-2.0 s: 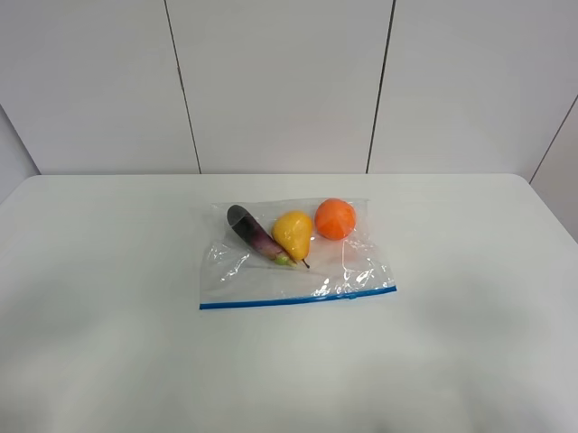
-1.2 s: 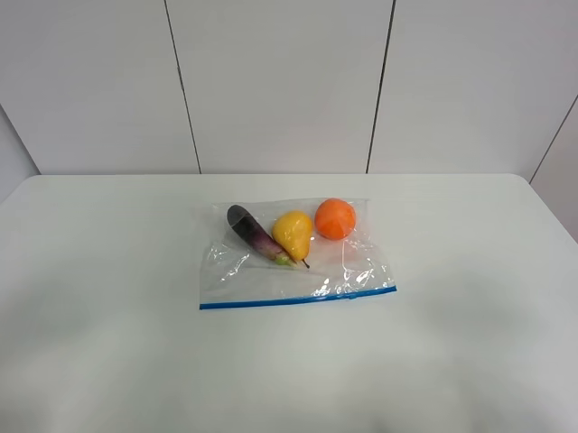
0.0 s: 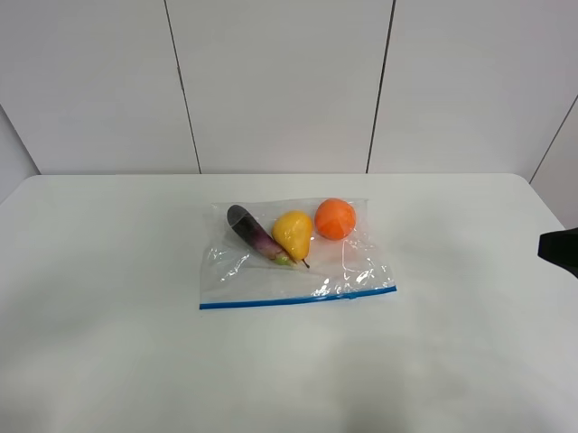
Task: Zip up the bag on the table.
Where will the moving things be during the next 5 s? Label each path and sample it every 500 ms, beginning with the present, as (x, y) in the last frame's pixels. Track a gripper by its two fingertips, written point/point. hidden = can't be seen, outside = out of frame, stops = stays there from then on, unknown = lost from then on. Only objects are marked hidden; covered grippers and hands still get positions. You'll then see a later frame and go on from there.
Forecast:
right gripper: (539, 251)/(574, 269) (514, 246)/(550, 267) (480, 253)/(517, 268) (447, 267)/(499, 280) (415, 284)/(466, 297) (398, 278)/(445, 290) (374, 270)/(416, 284) (356, 283)/(393, 293) (366, 284)/(383, 289) (373, 286)/(379, 289) (375, 284)/(379, 287)

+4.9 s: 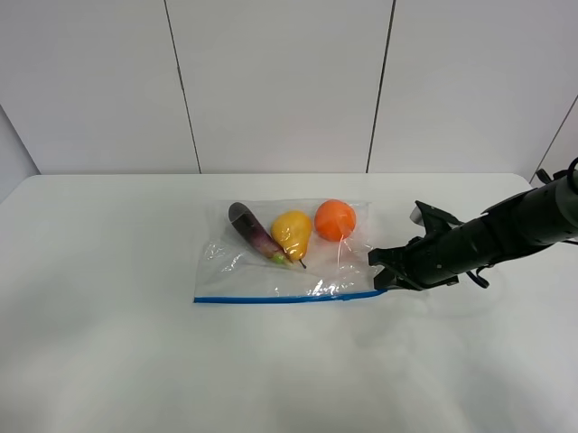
clear zip bag with blue zipper holding produce: (290, 252) (290, 246) (293, 231) (297, 222) stops
left gripper: outside outside outside outside outside outside outside outside outside (36, 178)/(6, 163) (65, 186)/(23, 162)
right gripper: (375, 286)/(379, 289) (375, 272)/(379, 276) (377, 247)/(380, 251) (379, 227)/(383, 231) stops

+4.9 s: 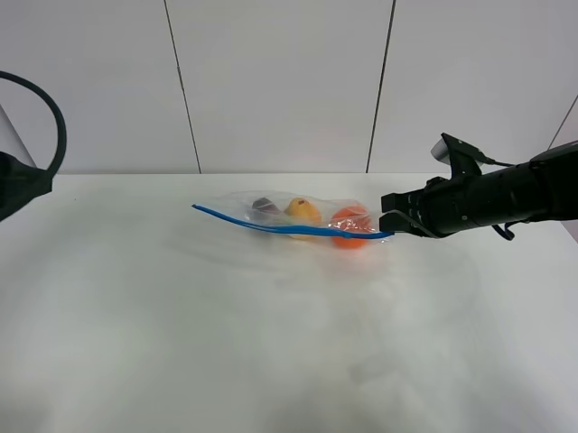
left gripper: (51, 182)/(14, 160) (108, 196)/(55, 170) (173, 235)/(125, 195) (187, 242)/(139, 200) (200, 237)/(153, 193) (261, 266)/(217, 223) (308, 283)/(269, 236) (338, 277)/(304, 231) (354, 270)/(324, 226) (357, 269)/(333, 225) (354, 265)/(338, 226)

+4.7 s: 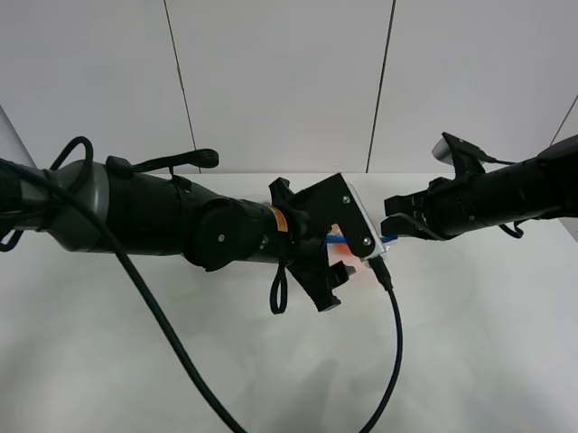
left gripper: (355, 270)/(336, 226) (353, 261)/(340, 226) (352, 253)/(343, 227) (350, 244)/(347, 227) (350, 241)/(348, 229) (350, 237)/(348, 230) (350, 236)/(349, 231) (334, 228)/(333, 224) (316, 221)/(315, 216) (291, 212)/(290, 207) (272, 204)/(271, 200)

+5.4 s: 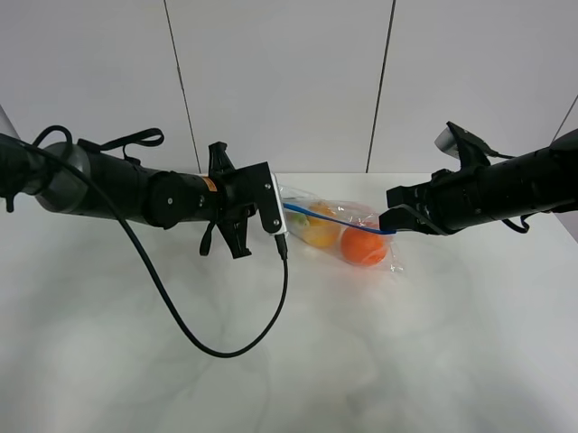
left gripper: (263, 201)/(262, 197) (250, 197)/(249, 192) (243, 195)/(242, 191) (237, 194)/(235, 190) (231, 195)/(229, 189) (228, 201)/(224, 191) (228, 189)/(222, 181) (222, 203)/(213, 189) (185, 209)/(175, 198) (156, 220)/(160, 209) (138, 224)/(138, 206)

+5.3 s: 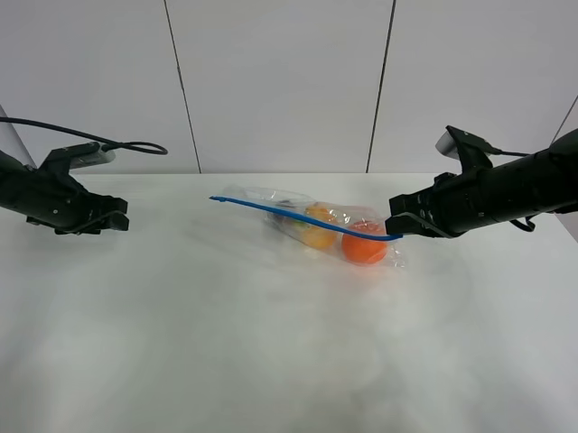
left gripper: (127, 226)/(126, 205) (119, 233)/(121, 215) (111, 240)/(116, 223) (101, 246)/(110, 221) (92, 238)/(99, 215) (73, 228)/(78, 206) (56, 223)/(59, 202) outside outside outside outside

